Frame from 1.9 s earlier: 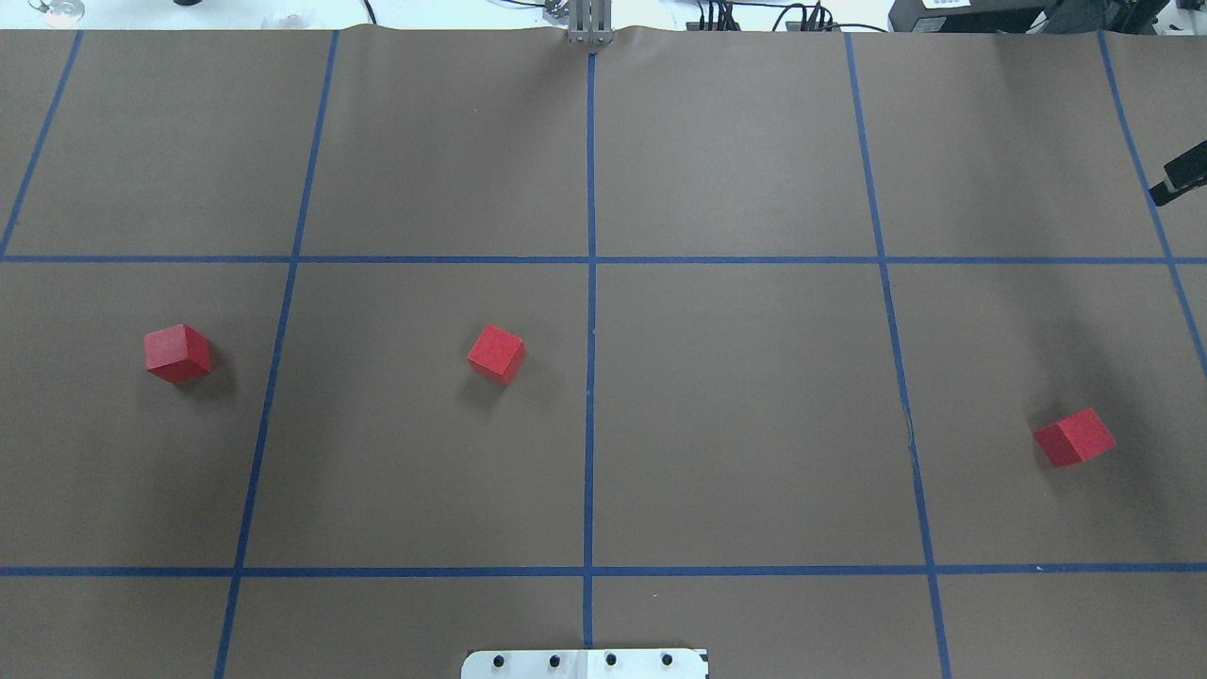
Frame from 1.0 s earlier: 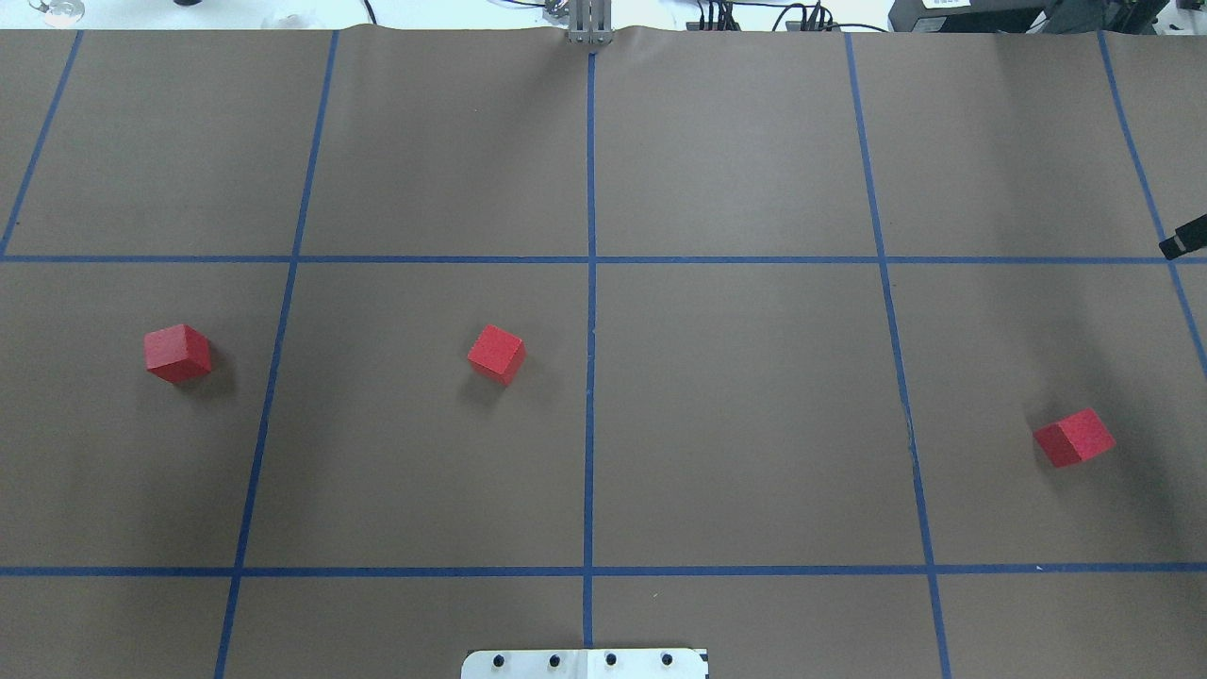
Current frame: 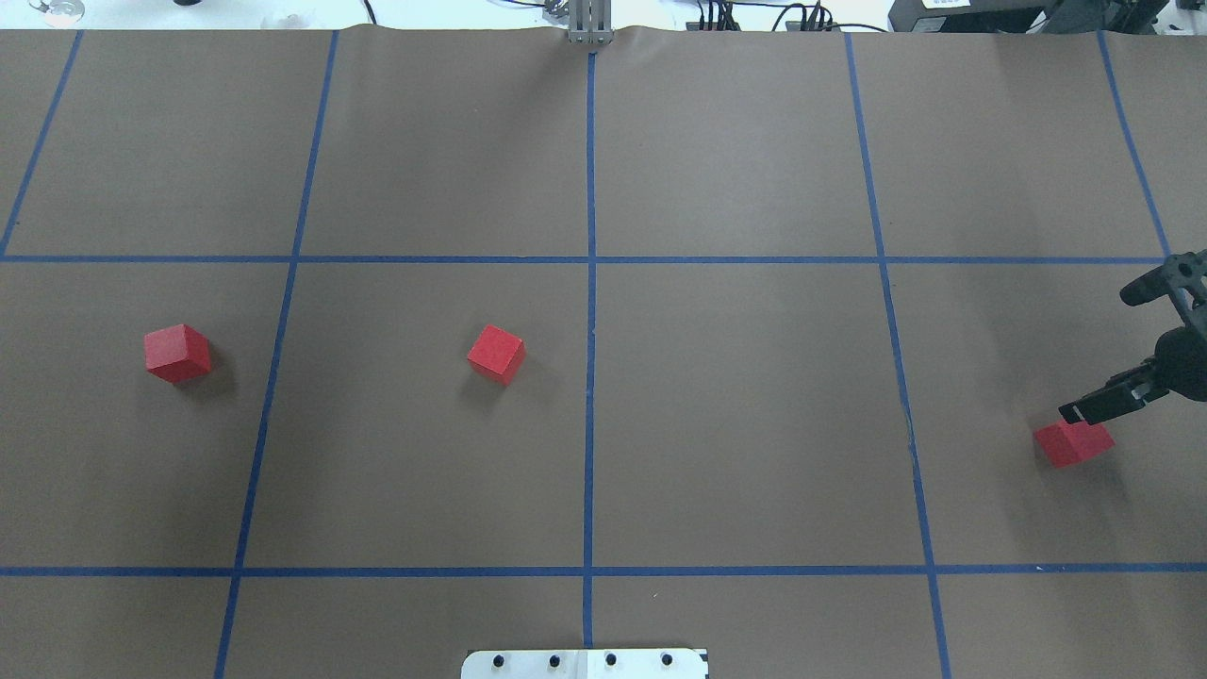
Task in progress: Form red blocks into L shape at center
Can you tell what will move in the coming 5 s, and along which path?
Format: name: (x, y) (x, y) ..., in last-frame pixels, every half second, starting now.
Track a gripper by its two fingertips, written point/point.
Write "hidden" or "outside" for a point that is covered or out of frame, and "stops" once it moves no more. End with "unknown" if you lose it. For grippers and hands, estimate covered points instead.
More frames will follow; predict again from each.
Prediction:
red cube: (1073, 438) (1073, 439) (1068, 434) (959, 383) (782, 331) (646, 339) (595, 354) (584, 366) stops
robot's left gripper: outside outside outside outside outside outside outside/(38, 216) (212, 262)/(278, 214) (357, 288)/(409, 226) (421, 344)/(473, 285) (456, 391)/(506, 337)
robot's right gripper: (1067, 413)/(1116, 385) (1052, 436)/(1103, 407) (1056, 438)/(1089, 420) (968, 369)/(1002, 358) (729, 310)/(771, 308) (601, 321)/(643, 323) (575, 342)/(616, 346) (568, 354)/(610, 359) (563, 355)/(632, 362) (730, 278)/(802, 285) (816, 261)/(886, 261)

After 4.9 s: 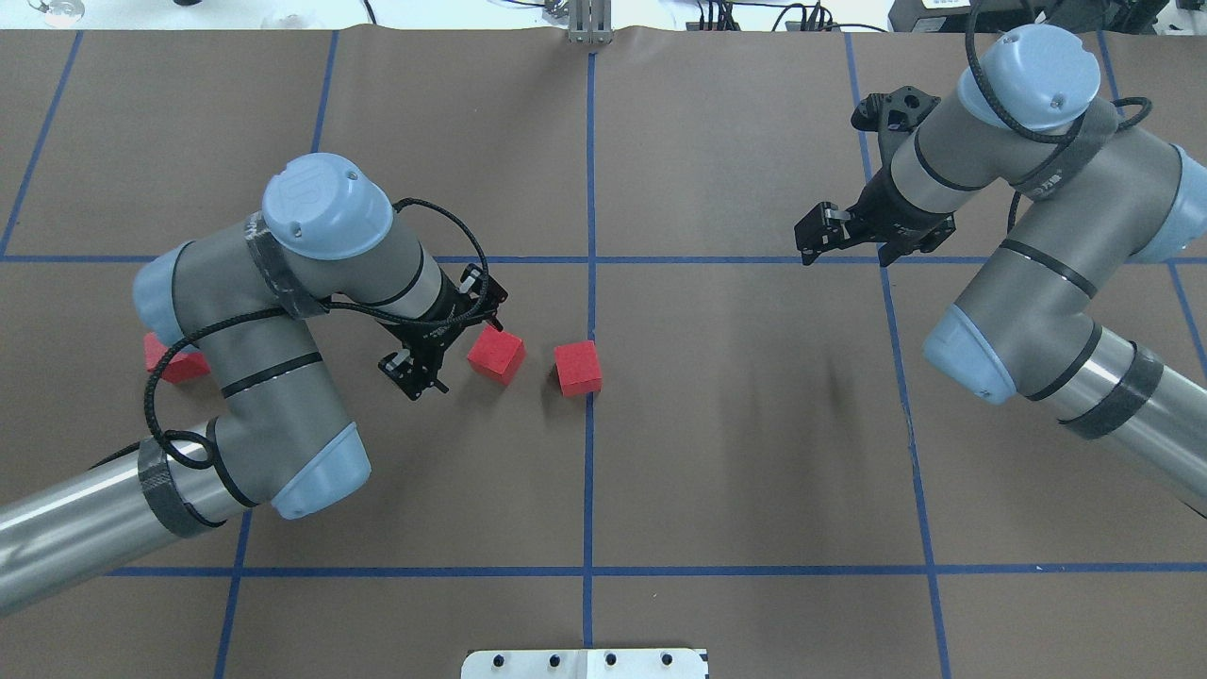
red cube: (496, 353) (496, 353) (496, 353) (496, 353) (497, 353) (505, 329) (529, 301) (554, 301) (574, 317) (577, 331) (579, 336)
robot's left gripper: (447, 383)/(497, 328) (465, 392)/(513, 339) (469, 372)/(516, 318) (474, 370)/(519, 317) (479, 373)/(518, 327) (490, 343)/(521, 315) (515, 297)/(556, 285) (549, 305)/(588, 297) (558, 323)/(598, 315) (558, 335)/(598, 328) (561, 340)/(601, 333)
robot's right gripper: (807, 260)/(877, 261) (831, 268)/(901, 267) (843, 271)/(914, 269) stops

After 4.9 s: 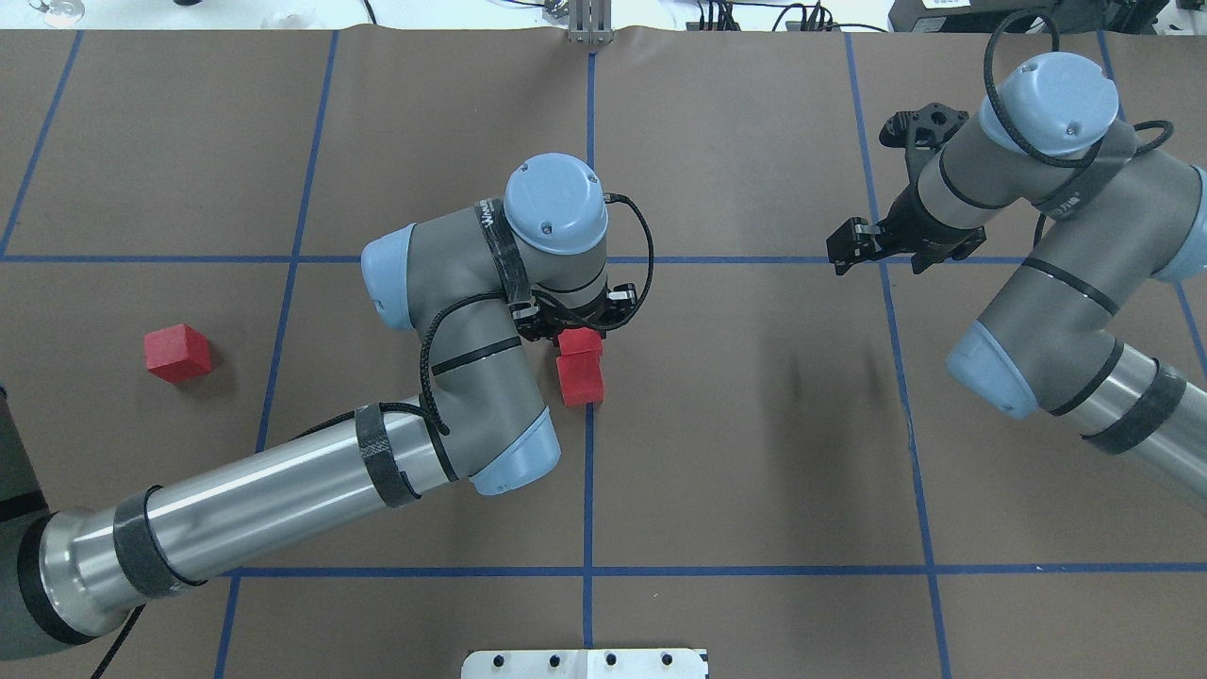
robot's left gripper: (561, 339)/(601, 332) (561, 341)/(601, 334) (558, 342)/(598, 335) (557, 343)/(597, 336) (542, 343)/(610, 331) (541, 342)/(611, 330) (535, 347)/(603, 335) stops

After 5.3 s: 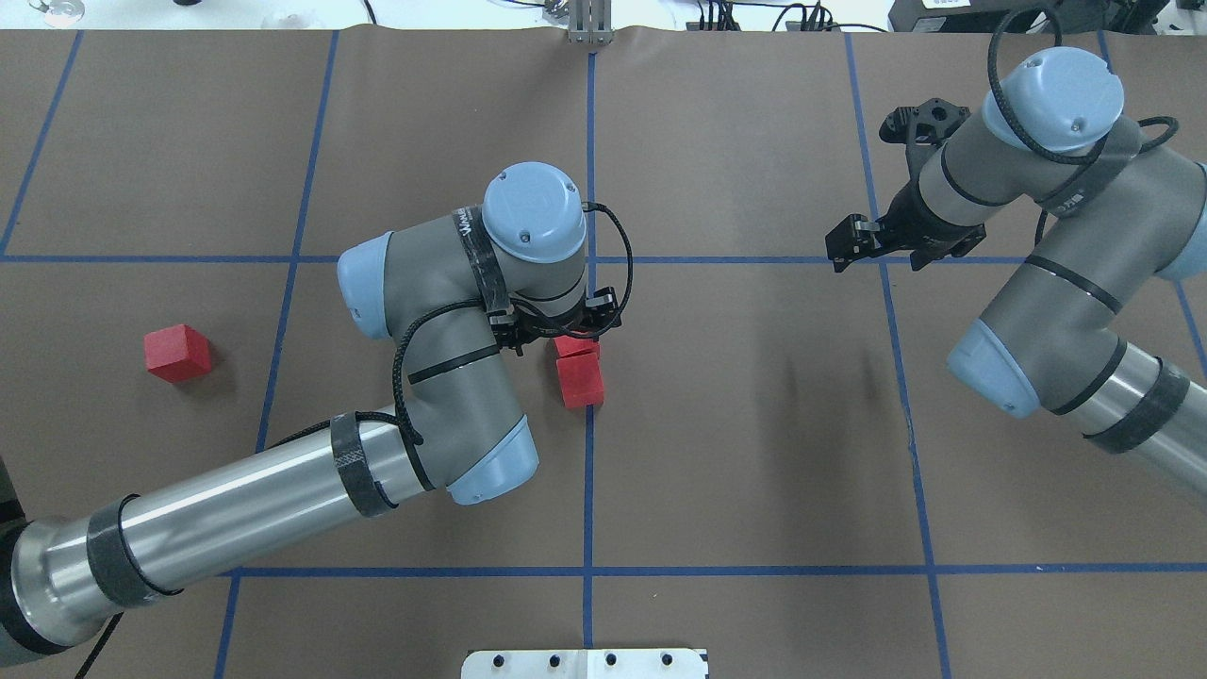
robot's left gripper: (523, 350)/(592, 337) (532, 346)/(602, 332) (559, 328)/(614, 317) (529, 285)/(573, 275) (347, 276)/(396, 268) (130, 290)/(190, 288) (85, 302)/(161, 290) (134, 312)/(203, 294) (138, 325)/(206, 307) (155, 346)/(217, 327) (165, 354)/(211, 339)
robot's right gripper: (839, 266)/(910, 264) (839, 266)/(910, 264) (842, 266)/(913, 264) (858, 248)/(930, 247) (867, 246)/(939, 246) (879, 251)/(949, 252) (878, 253)/(948, 253) stops

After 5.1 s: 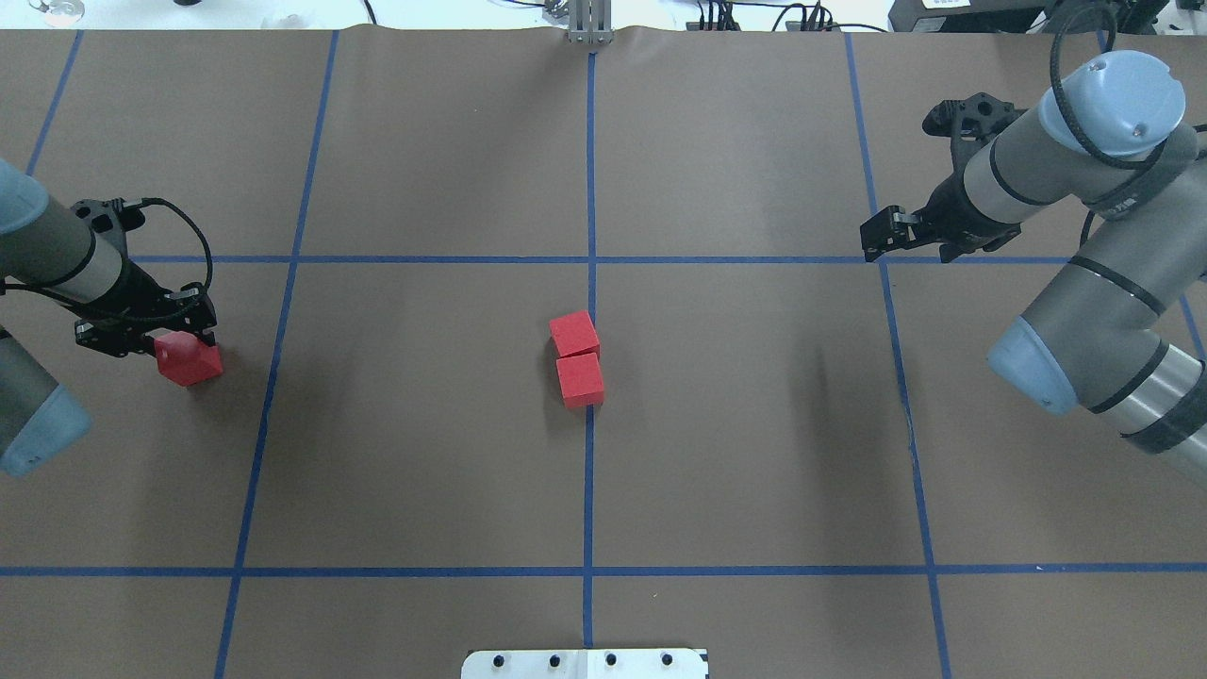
red cube: (187, 358) (273, 335) (396, 333) (445, 330) (495, 330) (515, 341) (522, 346) stops
robot's left gripper: (172, 356)/(212, 342) (246, 346)/(283, 320) (388, 349)/(412, 314) (445, 353)/(453, 315) (491, 350)/(489, 312) (508, 365)/(500, 328) (516, 373)/(505, 337) (524, 371)/(514, 335) stops
robot's right gripper: (870, 256)/(939, 256) (863, 253)/(933, 255) (848, 251)/(917, 255) (816, 257)/(885, 264) (770, 273)/(839, 280) (740, 284)/(809, 290) stops

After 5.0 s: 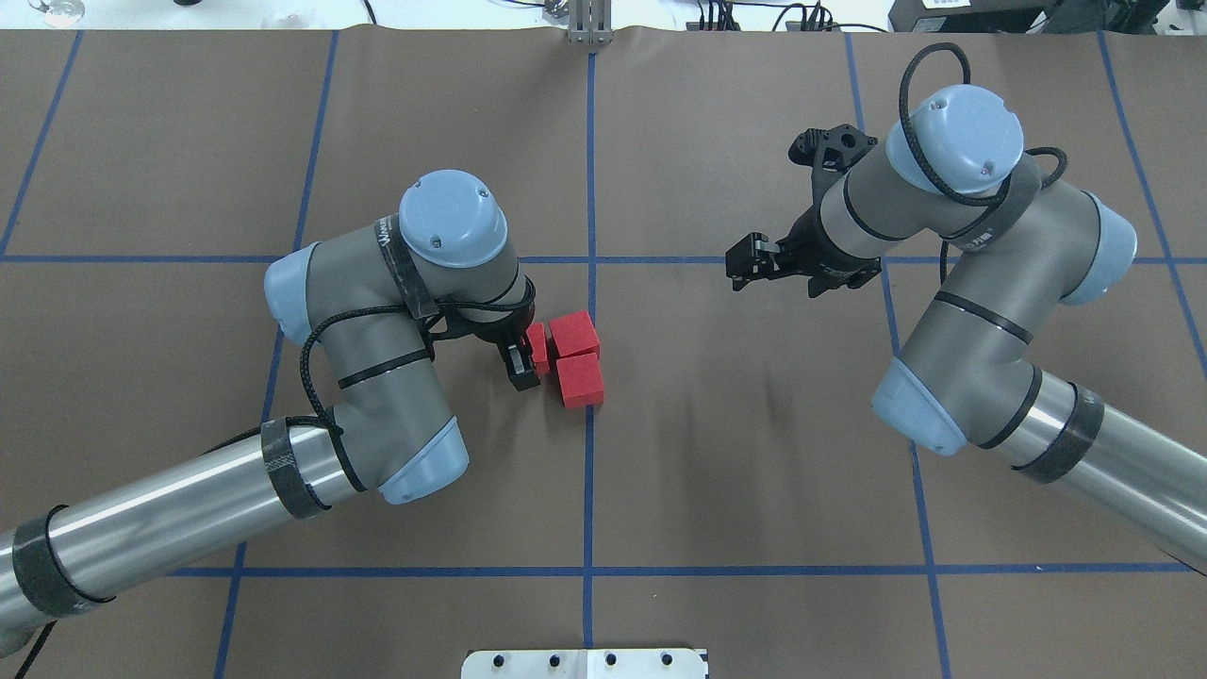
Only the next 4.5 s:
robot's left gripper: (529, 373)/(517, 329) (533, 376)/(516, 313) (526, 367)/(514, 301) (456, 413)/(482, 343) (452, 453)/(497, 391) (422, 450)/(484, 406) (422, 418)/(484, 377) (434, 384)/(494, 344) (439, 386)/(498, 346) (446, 388)/(505, 348)

